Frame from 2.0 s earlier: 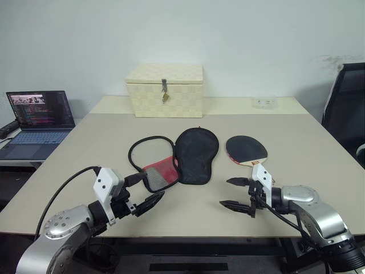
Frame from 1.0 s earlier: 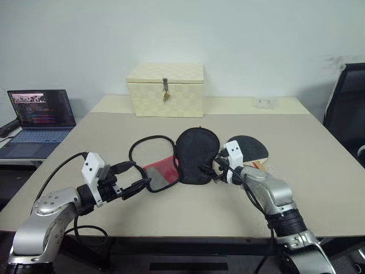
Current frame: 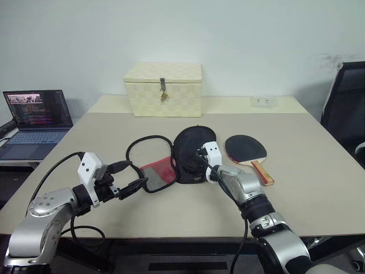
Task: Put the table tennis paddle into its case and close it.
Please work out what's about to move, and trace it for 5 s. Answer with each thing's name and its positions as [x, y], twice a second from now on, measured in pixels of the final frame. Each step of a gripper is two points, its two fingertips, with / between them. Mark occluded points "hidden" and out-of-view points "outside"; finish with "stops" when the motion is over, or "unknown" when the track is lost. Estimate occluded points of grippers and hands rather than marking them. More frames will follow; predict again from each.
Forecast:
table tennis paddle: [249, 155] [249, 155] [249, 155] [249, 155] [248, 155] [246, 155] [266, 144] [285, 132] [221, 147] [221, 153] [221, 153]
black and red paddle case: [172, 158] [179, 159] [194, 163] stops
left gripper: [132, 162]/[148, 179] [137, 144]/[153, 163] [139, 145]/[155, 163] [139, 145]/[154, 163] [143, 146]/[157, 164] [150, 148]/[161, 167] [153, 150]/[164, 169] [156, 151]/[166, 171] [149, 154]/[159, 174] stops
right gripper: [191, 163]/[185, 167] [213, 164]/[212, 166] [229, 170]/[228, 171] [243, 159]/[233, 167] [256, 155]/[243, 165] [259, 161]/[249, 170] [275, 154]/[269, 160] [291, 148]/[289, 150] [231, 164]/[229, 166] [229, 170]/[226, 172] [227, 170]/[224, 173]

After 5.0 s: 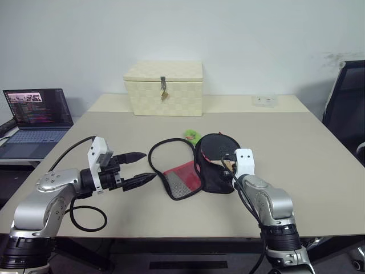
black and red paddle case: [195, 165] [195, 165] [195, 165] [195, 165] [195, 165] [195, 165] [197, 165] [205, 163] [214, 160] [218, 162] [218, 162]
left gripper: [147, 155]/[157, 174] [146, 154]/[157, 174] [146, 155]/[157, 174] [145, 157]/[156, 176] [133, 161]/[145, 176] [148, 170]/[152, 175] [160, 172]/[160, 174] [176, 163]/[176, 165] [193, 154]/[193, 156] [195, 154]/[195, 155] [171, 152]/[171, 154]
right gripper: [227, 170]/[224, 173] [226, 162]/[213, 170] [234, 167]/[223, 179] [224, 172]/[210, 186] [236, 157]/[223, 168] [236, 162]/[224, 176] [236, 164]/[225, 179] [238, 163]/[227, 178] [245, 160]/[233, 174] [253, 156]/[238, 165] [247, 162]/[231, 163]

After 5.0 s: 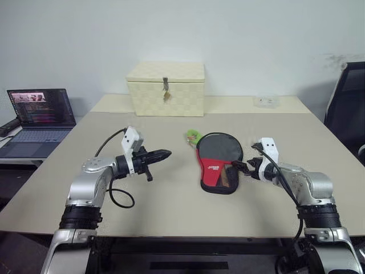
table tennis paddle: [219, 157] [219, 157] [212, 157] [206, 158] [197, 173] [193, 183] [194, 184] [196, 186] stops
black and red paddle case: [218, 162] [218, 162] [211, 162] [206, 162] [197, 179] [192, 192] [193, 193] [194, 195] stops
green plush zipper charm: [193, 137] [193, 137] [185, 139] [181, 140] [172, 149] [166, 155] [167, 156] [167, 156] [169, 155] [172, 155] [173, 155]
left gripper: [171, 152]/[171, 154] [168, 150]/[168, 152] [167, 149]/[167, 151] [165, 158]/[165, 160] [172, 175]/[172, 177] [176, 184]/[176, 186] [174, 179]/[174, 180] [172, 173]/[172, 175] [162, 156]/[168, 160] [157, 145]/[172, 151] [165, 152]/[176, 157]
right gripper: [247, 162]/[231, 163] [243, 167]/[226, 170] [231, 165]/[217, 167] [214, 169]/[212, 171] [206, 186]/[204, 188] [203, 197]/[200, 200] [210, 190]/[202, 199] [216, 183]/[203, 197] [209, 174]/[195, 188] [198, 174]/[184, 188] [200, 175]/[186, 188]

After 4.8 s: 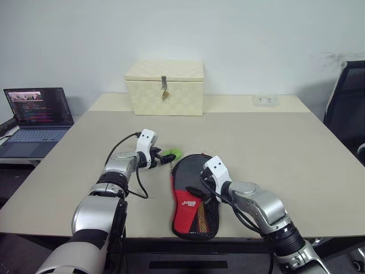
green plush zipper charm: [172, 155] [174, 154] [174, 154] [178, 144] [197, 144] [219, 152] [236, 158] [241, 164] [235, 164] stops
left gripper: [161, 150]/[176, 156] [170, 154]/[176, 158] [173, 156]/[175, 158] [177, 145]/[180, 147] [196, 144]/[198, 146] [218, 152]/[220, 154] [234, 157]/[236, 159] [233, 161]/[235, 166] [214, 156]/[216, 170] [202, 158]/[206, 178] [202, 167]/[207, 187]
right gripper: [200, 176]/[185, 188] [201, 175]/[187, 187] [195, 170]/[183, 181] [191, 174]/[179, 185] [192, 185]/[181, 197] [194, 192]/[183, 204] [194, 193]/[183, 204] [200, 189]/[189, 202] [215, 179]/[203, 195] [230, 170]/[219, 185] [237, 164]/[231, 172]

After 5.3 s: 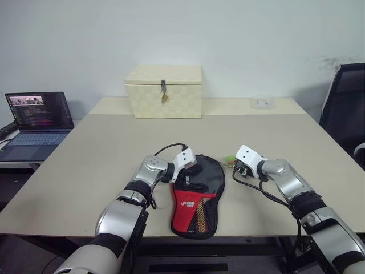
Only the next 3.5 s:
table tennis paddle: [199, 187] [202, 187] [206, 188] [212, 191] [212, 191] [210, 191] stops
black and red paddle case: [197, 196] [200, 197] [204, 198] [208, 200] [209, 200] [207, 200] stops
green plush zipper charm: [234, 162] [244, 182] [251, 208] [246, 236] [234, 260] [224, 259] [223, 252] [224, 252]
left gripper: [202, 167]/[208, 187] [204, 169]/[211, 190] [208, 172]/[216, 193] [218, 175]/[224, 195] [221, 173]/[228, 194] [218, 172]/[226, 192] [190, 166]/[198, 185] [160, 163]/[173, 179]
right gripper: [236, 162]/[233, 164] [244, 184]/[242, 188] [251, 213]/[249, 217] [247, 239]/[244, 244] [238, 253]/[236, 260] [233, 228]/[230, 249] [243, 177]/[237, 188] [246, 162]/[241, 171]

